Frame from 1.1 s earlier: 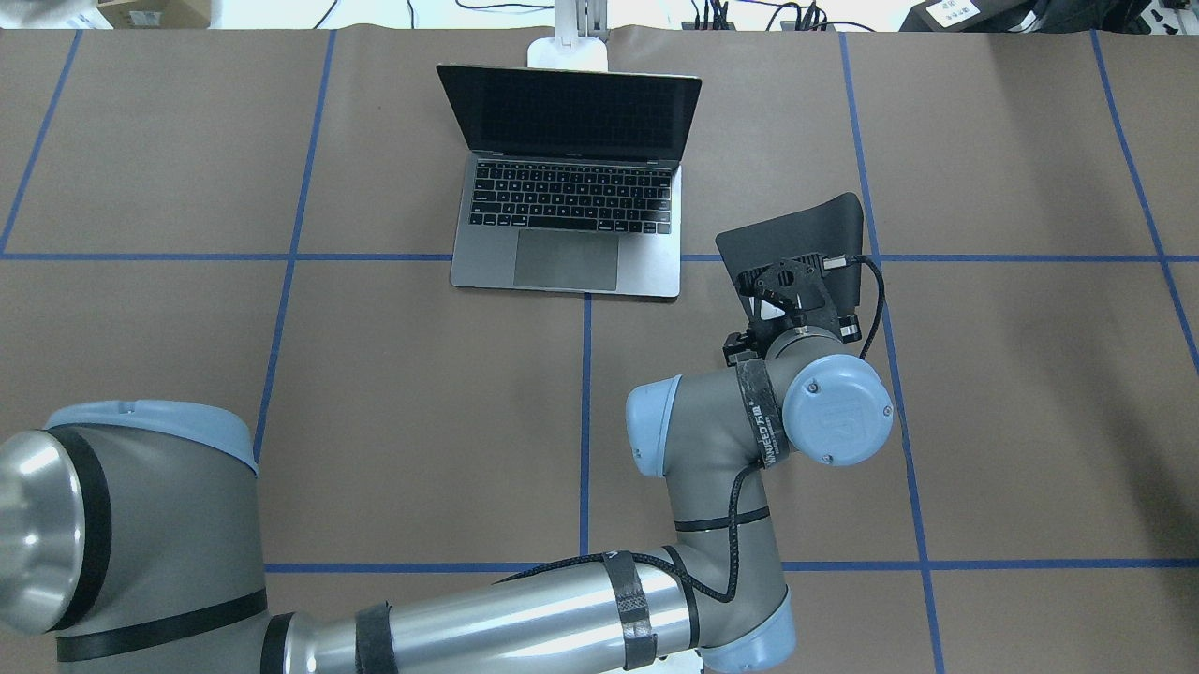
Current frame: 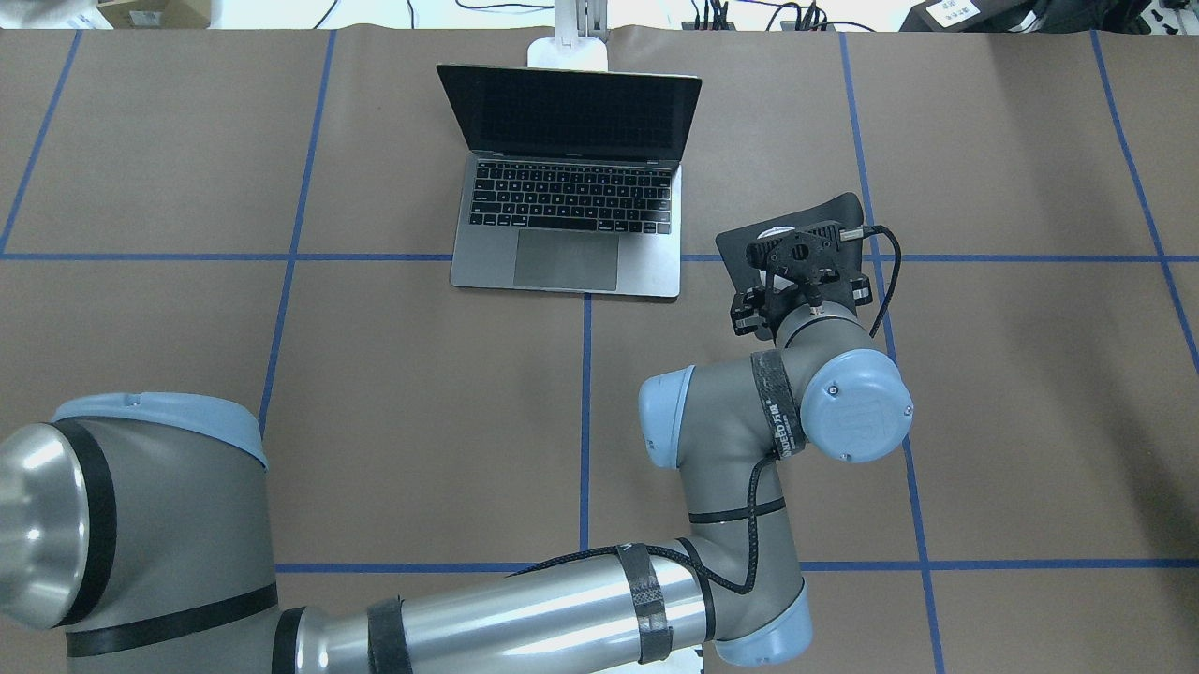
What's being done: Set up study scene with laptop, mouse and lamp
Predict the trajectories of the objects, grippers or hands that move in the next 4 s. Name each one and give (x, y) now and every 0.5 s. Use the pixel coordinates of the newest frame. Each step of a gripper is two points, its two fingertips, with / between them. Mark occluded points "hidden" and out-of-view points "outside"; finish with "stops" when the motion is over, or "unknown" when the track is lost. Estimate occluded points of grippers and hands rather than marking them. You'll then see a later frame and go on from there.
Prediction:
robot's left gripper: (759, 280)/(806, 268) (763, 266)/(812, 253) (756, 268)/(827, 250) (756, 267)/(832, 247) (739, 269)/(817, 251) (634, 283)/(712, 270) (522, 236)/(599, 227) (372, 200)/(449, 200) (224, 180)/(304, 187)

